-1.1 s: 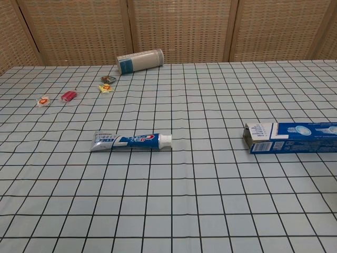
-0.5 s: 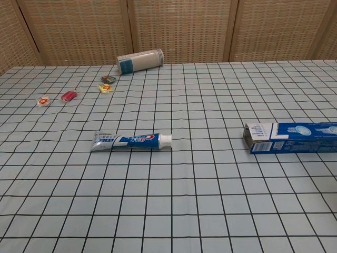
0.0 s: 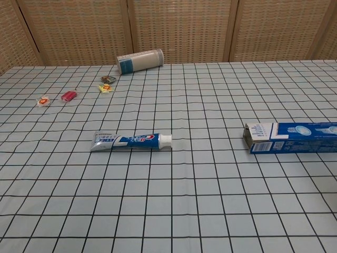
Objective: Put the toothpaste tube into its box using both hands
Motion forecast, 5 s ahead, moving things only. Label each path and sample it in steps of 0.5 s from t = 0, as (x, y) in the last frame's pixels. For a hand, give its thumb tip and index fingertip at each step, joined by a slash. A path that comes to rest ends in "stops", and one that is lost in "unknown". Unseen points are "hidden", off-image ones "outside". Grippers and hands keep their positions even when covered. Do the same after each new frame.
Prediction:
toothpaste tube: (132, 141) (132, 141) (132, 141) (132, 141) (132, 141) (132, 141) (129, 129) (118, 108) (81, 67) (68, 57) (68, 61)
left robot hand: outside (0, 121)/(20, 89) (35, 126)/(52, 96) (86, 134)/(99, 108) (108, 143)/(120, 119) (118, 149)/(130, 128) (120, 137)/(127, 121) (111, 115)/(115, 102) (73, 75)/(79, 60) (60, 65)/(66, 50) (62, 69)/(67, 53)
right robot hand: outside outside outside outside outside outside outside outside (318, 145)/(291, 100) (314, 143)/(292, 108) (322, 152)/(304, 123)

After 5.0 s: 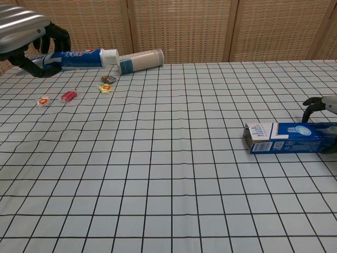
toothpaste tube: (68, 61) (69, 55) (76, 53) (83, 38) (97, 31) (107, 35) (116, 33) (128, 33) (141, 21) hidden hidden
blue toothpaste box: (301, 138) (286, 122) (257, 96) (231, 61) (234, 54) (233, 50) (233, 54) (227, 53) (218, 47) (220, 26) (241, 11)
left robot hand: (62, 69)/(67, 53) (61, 63)/(67, 48) (68, 59)/(75, 44) (75, 44)/(84, 29) (90, 35)/(100, 22) (100, 40)/(110, 25) (109, 37)/(118, 24) (121, 38)/(130, 24) (139, 20)/(148, 10) (146, 0)/(155, 0) outside
right robot hand: (322, 152)/(304, 123) (301, 134)/(297, 111) (275, 110)/(272, 84) (252, 75)/(248, 49) (254, 69)/(251, 42) (253, 66)/(252, 40) (254, 71)/(252, 43) (248, 70)/(246, 42) (239, 68)/(239, 40) (236, 50)/(242, 25) (248, 32)/(258, 13)

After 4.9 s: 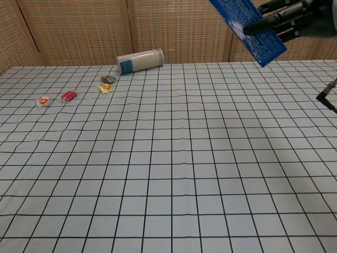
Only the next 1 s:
blue toothpaste box: (237, 9) (258, 17) (289, 80)
right robot hand: (244, 31)/(254, 11) (264, 40)/(274, 22) (306, 98)/(306, 74)

